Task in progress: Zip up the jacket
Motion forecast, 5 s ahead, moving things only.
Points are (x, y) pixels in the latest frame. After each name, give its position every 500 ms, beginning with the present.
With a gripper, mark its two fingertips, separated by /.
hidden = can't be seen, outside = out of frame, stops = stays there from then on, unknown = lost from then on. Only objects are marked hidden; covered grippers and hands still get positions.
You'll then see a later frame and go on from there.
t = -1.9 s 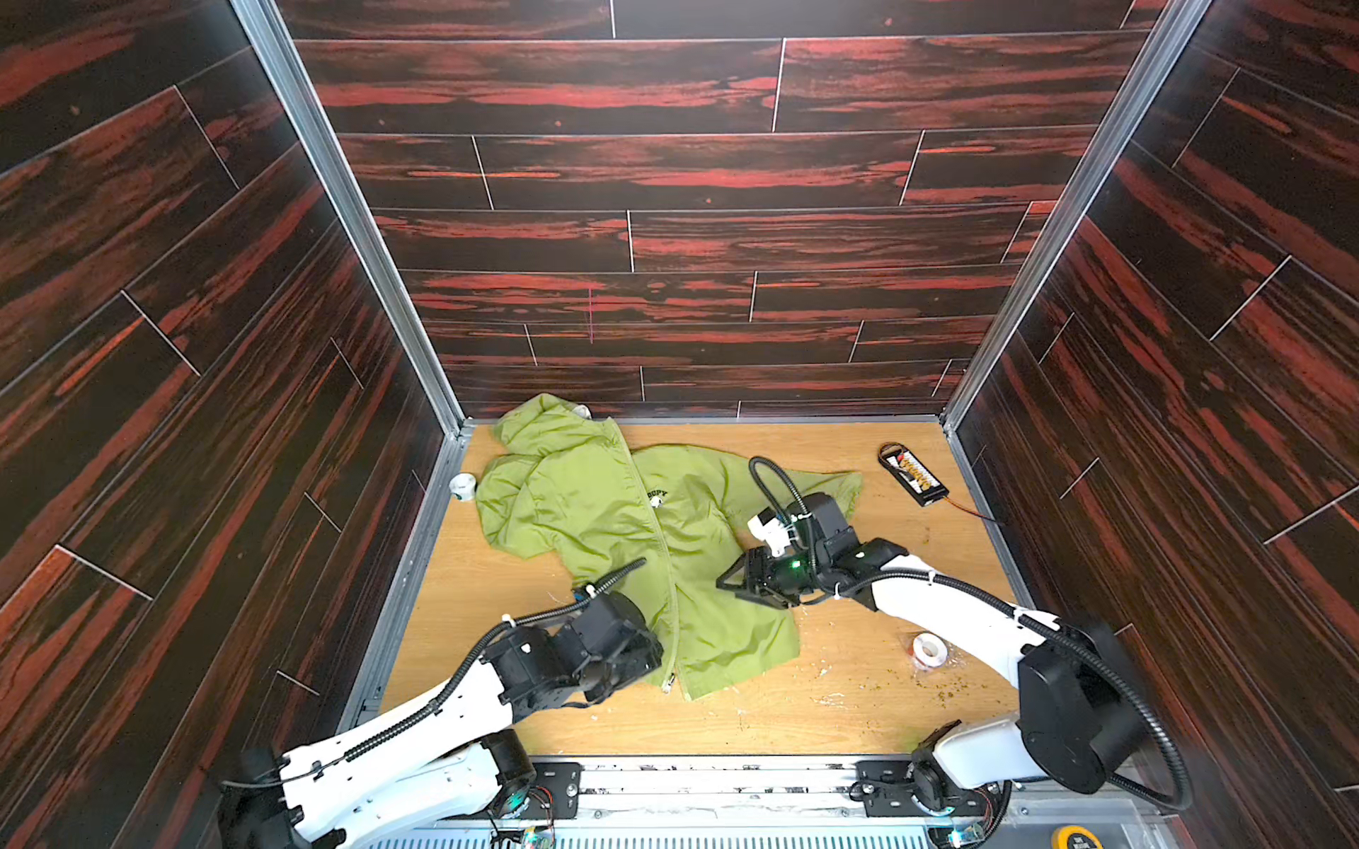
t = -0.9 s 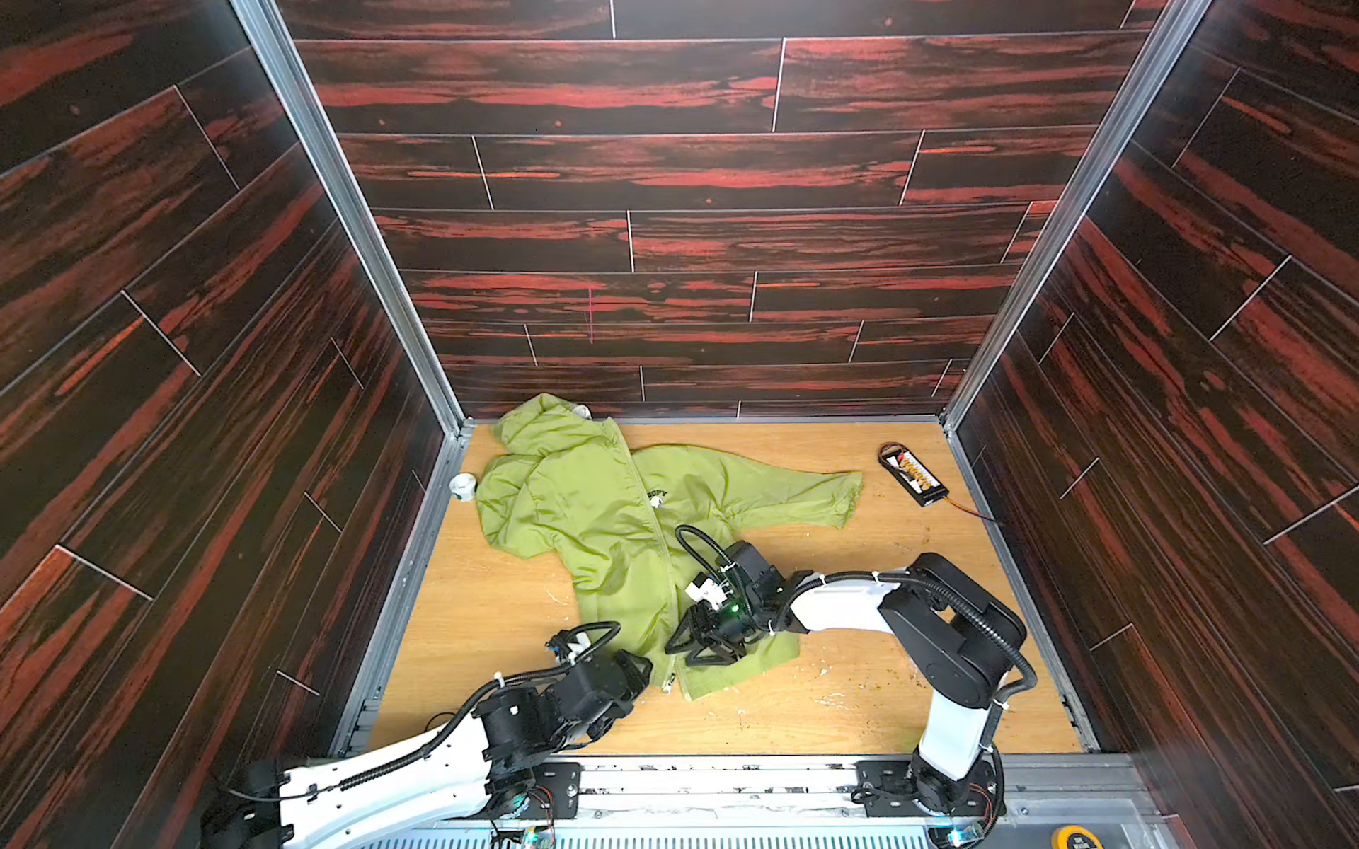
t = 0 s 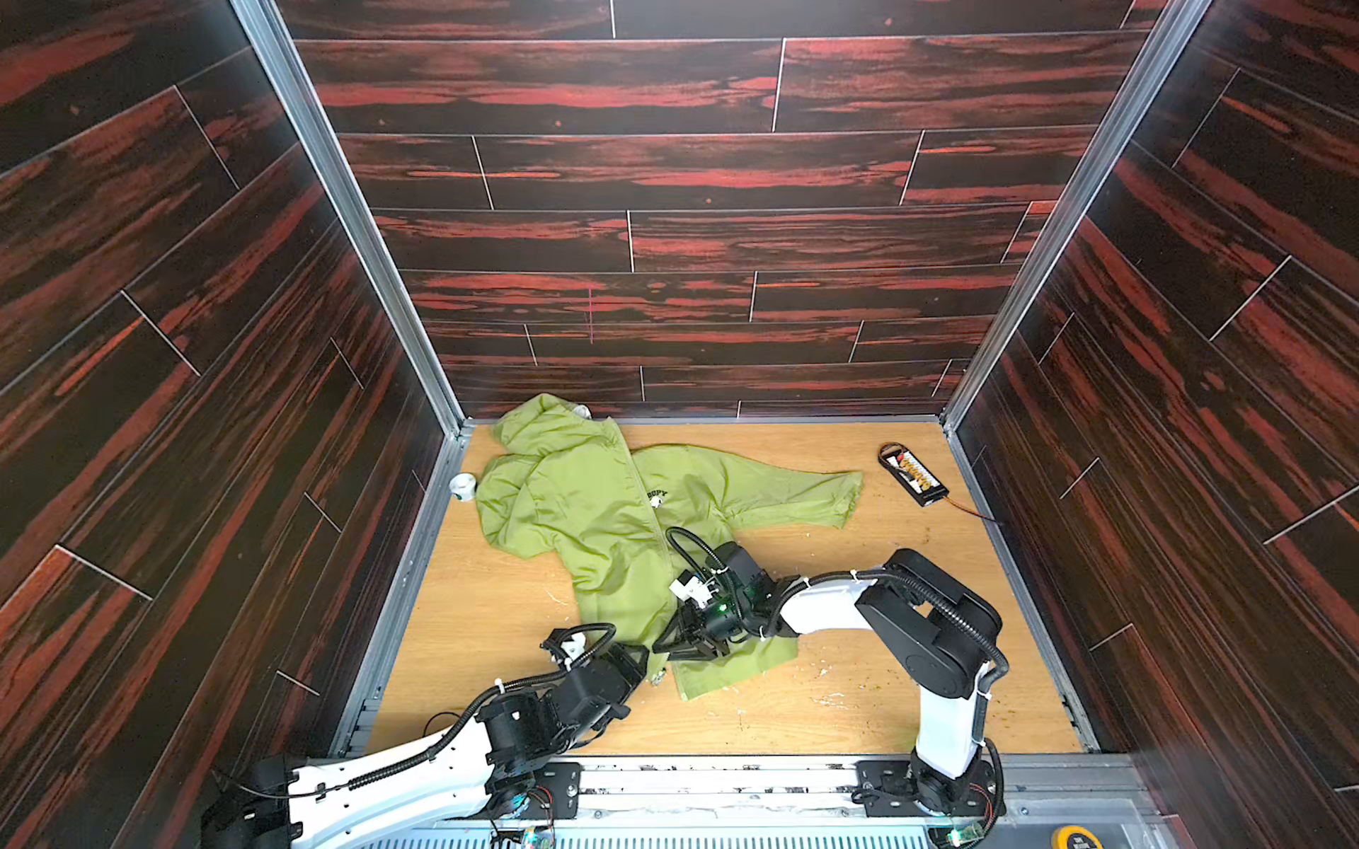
robot's left gripper: (623, 681)/(645, 652) (632, 662)/(652, 636) (628, 644)/(645, 615) (645, 613)/(658, 583) (650, 599)/(661, 570) (667, 589)/(677, 569) (658, 580)/(664, 557) (667, 575)/(671, 560) (669, 575)/(671, 568) (664, 582)/(666, 574) (669, 588)/(673, 579)
robot's right gripper: (654, 648)/(664, 654) (645, 633)/(647, 634) (652, 586)/(653, 587) (654, 574)/(655, 575) (664, 567)/(665, 568) (672, 566)/(672, 566) stops

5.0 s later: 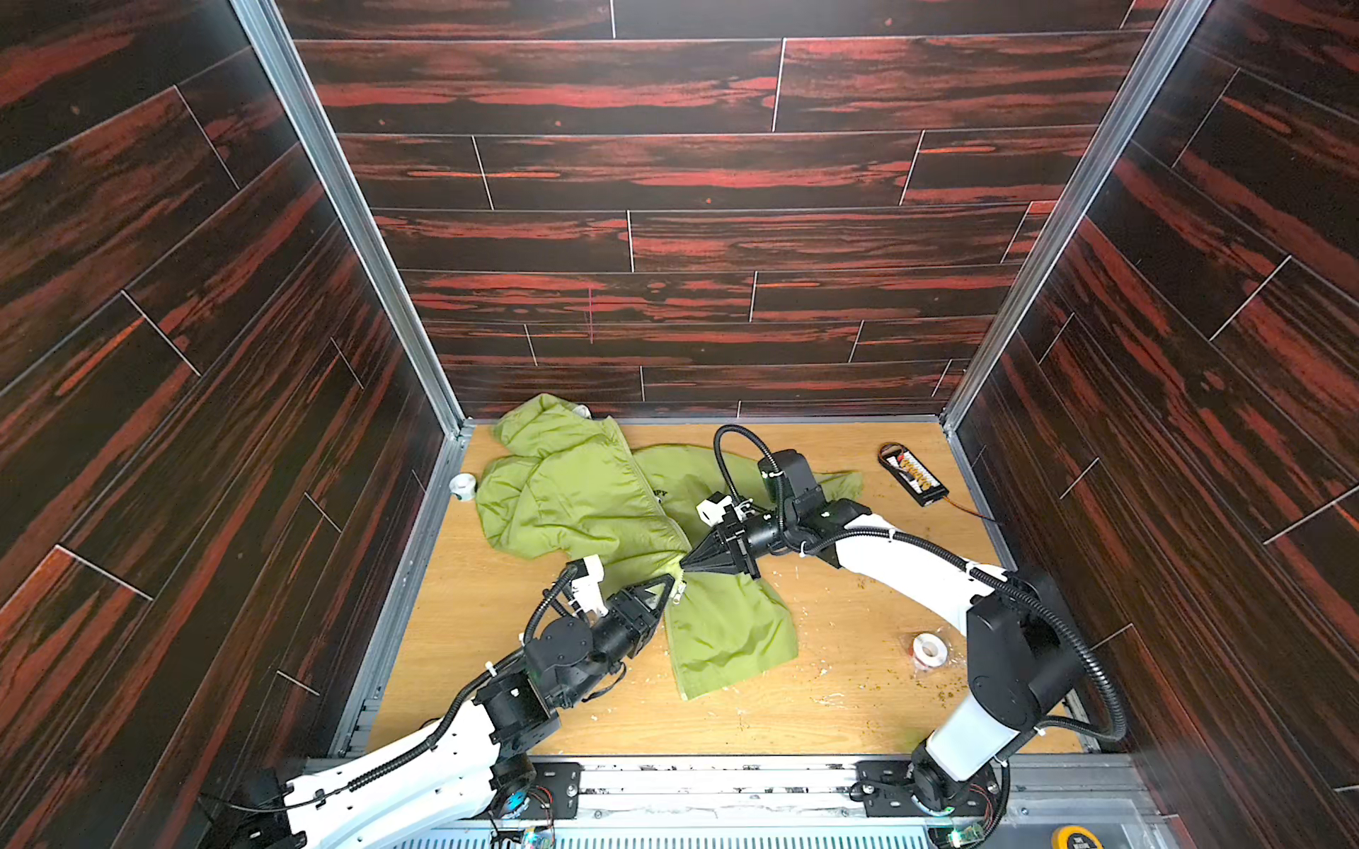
robot's left gripper: (668, 588)/(672, 579) (676, 591)/(680, 584) (676, 592)/(681, 583) (681, 588)/(683, 584) (687, 585)/(687, 584) (681, 580)/(682, 579) (619, 582)/(620, 581) (602, 586)/(603, 585) (613, 581)/(614, 579) (625, 577)/(625, 575) (643, 558)/(643, 557)
robot's right gripper: (682, 568)/(682, 569) (684, 571)/(685, 571) (686, 572)/(687, 572) (688, 571)/(688, 571) (690, 570)/(691, 570) (725, 553)/(749, 581) (763, 659)/(782, 680) (722, 670)/(742, 694) (696, 639)/(705, 651) (724, 620)/(724, 621) (782, 529)/(782, 529)

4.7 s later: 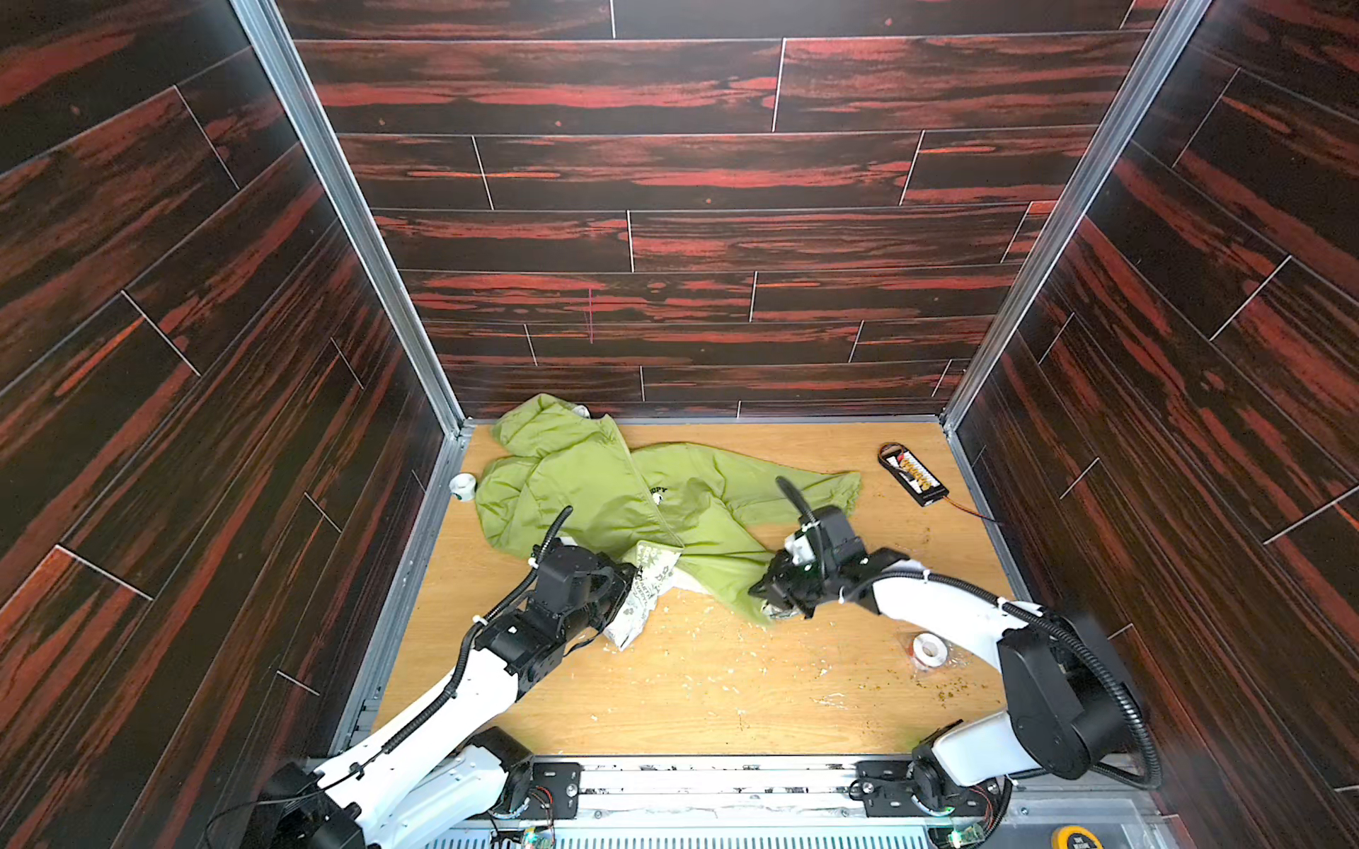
robot's left gripper: (632, 569)/(633, 568) (650, 553)/(651, 552) (659, 557)/(660, 556) (662, 557)/(663, 555) (663, 554)/(664, 553) (658, 558)/(659, 556) (654, 564)/(655, 562) (643, 550)/(644, 548) (633, 530)/(635, 529) (626, 512)/(628, 510) (644, 495)/(645, 493)
robot's right gripper: (752, 588)/(752, 588) (779, 526)/(779, 526) (747, 594)/(750, 597) (747, 615)/(762, 627) (740, 639)/(754, 646) (733, 643)/(741, 647) (736, 644)/(736, 644) (728, 588)/(728, 588) (773, 532)/(773, 532) (798, 523)/(798, 523) (779, 501)/(779, 501)

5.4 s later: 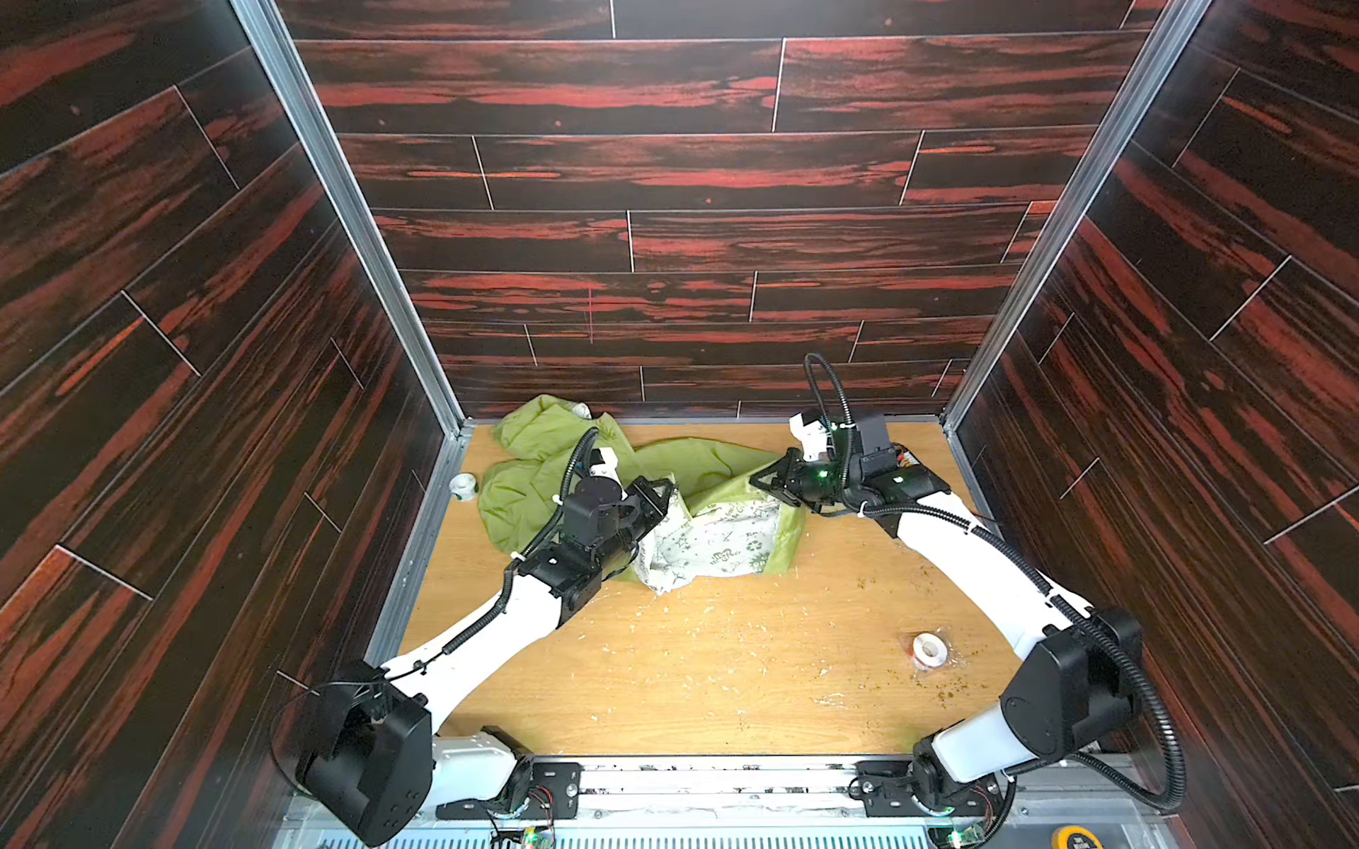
robot's left gripper: (668, 484)/(669, 483) (684, 462)/(685, 461) (693, 434)/(693, 432) stops
robot's right gripper: (755, 478)/(755, 478) (727, 441)/(727, 441) (727, 427)/(727, 427) stops

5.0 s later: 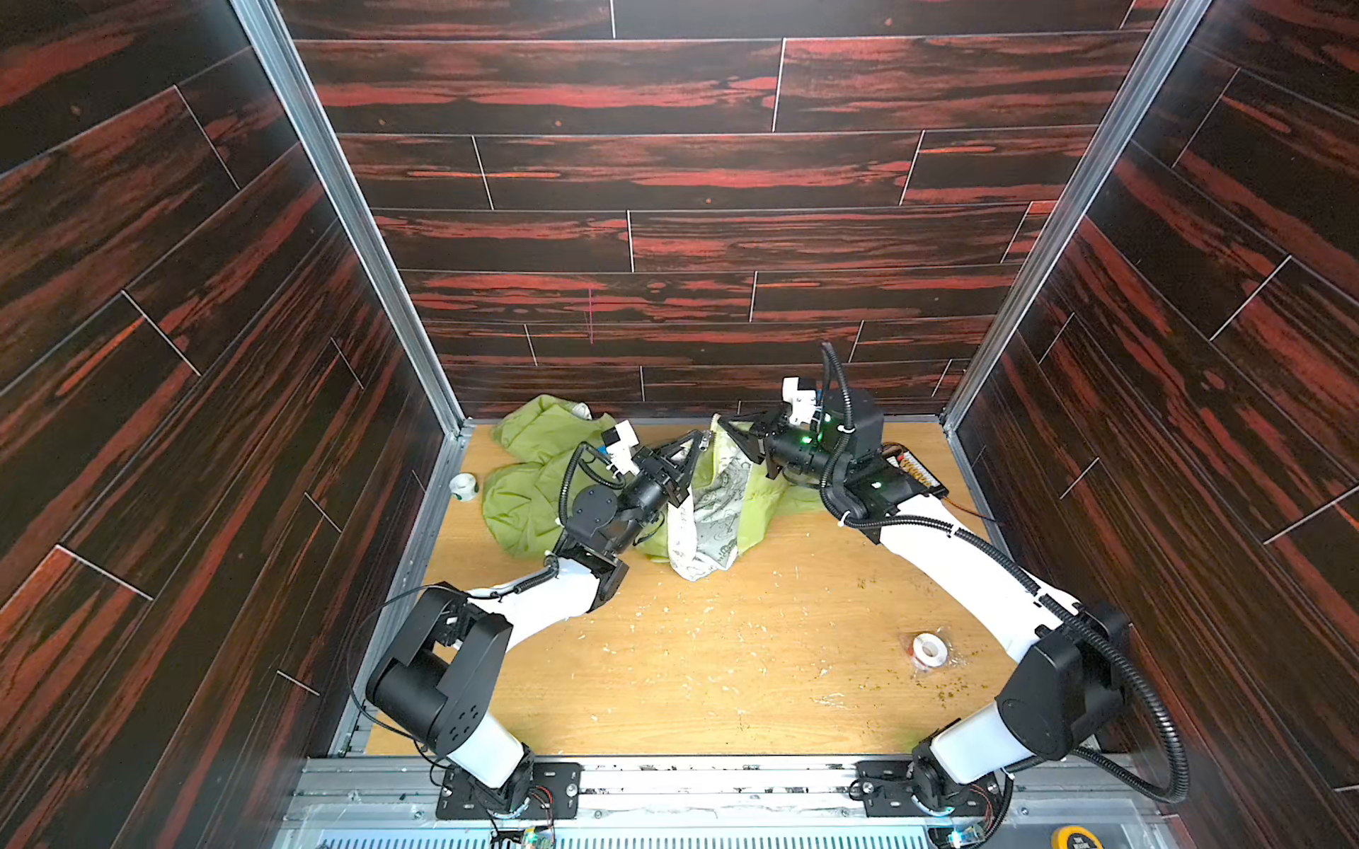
robot's left gripper: (699, 433)/(699, 432) (698, 433)/(698, 432) (698, 433)/(698, 432) (698, 433)/(698, 432) (700, 432)/(699, 431) (702, 433)/(702, 431) (702, 438)/(701, 437) (697, 448)/(697, 447) (688, 449)/(688, 448) (676, 466)/(676, 465) (668, 506)/(669, 504)
robot's right gripper: (724, 419)/(724, 419) (722, 422)/(722, 422) (721, 424)/(721, 424) (719, 429)/(719, 429) (719, 436)/(719, 436) (720, 441)/(720, 441) (719, 447)/(719, 447) (714, 457)/(714, 458) (717, 511)/(732, 524) (752, 463)/(775, 462) (701, 512)/(731, 492)

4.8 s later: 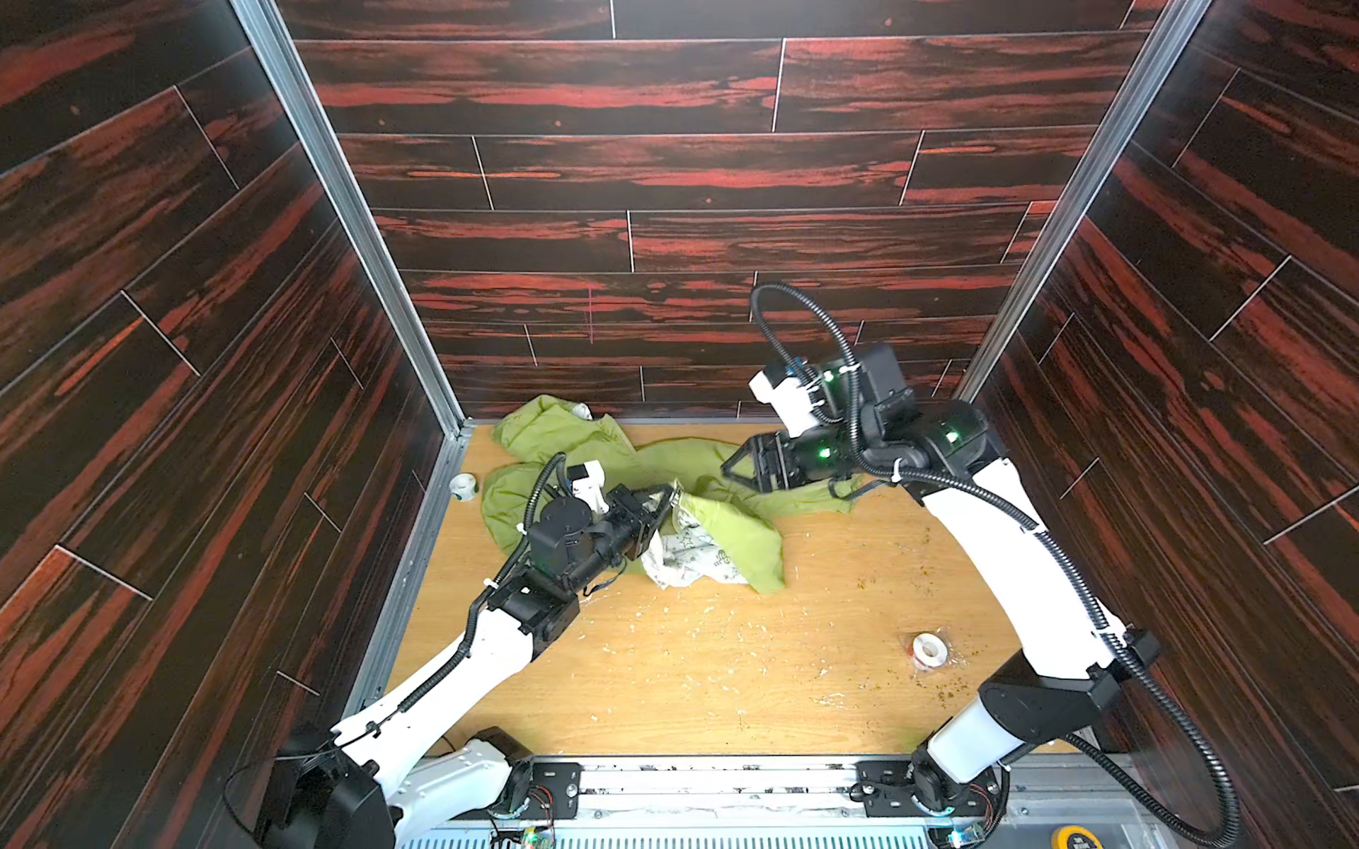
robot's left gripper: (669, 489)/(670, 488) (669, 516)/(669, 514) (669, 526)/(670, 524) stops
robot's right gripper: (728, 473)/(761, 463) (690, 533)/(714, 513) (673, 543)/(694, 521) (670, 542)/(690, 521) (677, 531)/(692, 516) (677, 529)/(689, 517) (677, 529)/(688, 518) (677, 528)/(686, 519) (682, 523)/(686, 518) (688, 514)/(688, 514) (692, 516)/(692, 516)

